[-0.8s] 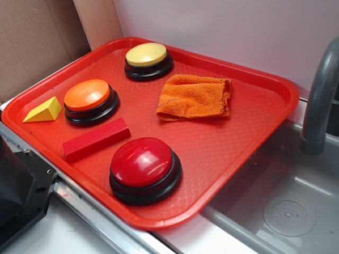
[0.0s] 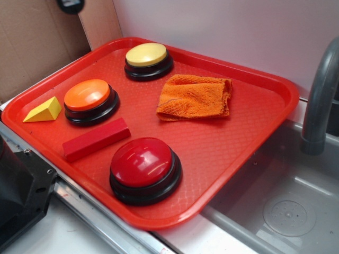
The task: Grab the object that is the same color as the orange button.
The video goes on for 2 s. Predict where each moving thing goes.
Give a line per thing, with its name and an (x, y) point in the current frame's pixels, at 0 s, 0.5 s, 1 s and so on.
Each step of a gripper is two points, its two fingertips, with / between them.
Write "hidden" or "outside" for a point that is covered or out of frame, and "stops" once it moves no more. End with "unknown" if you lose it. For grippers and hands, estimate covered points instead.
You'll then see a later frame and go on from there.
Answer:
robot's right gripper: outside/(81, 11) (152, 32)/(140, 54) (196, 66)/(176, 88) (202, 83)/(187, 103) (197, 93)/(189, 103)

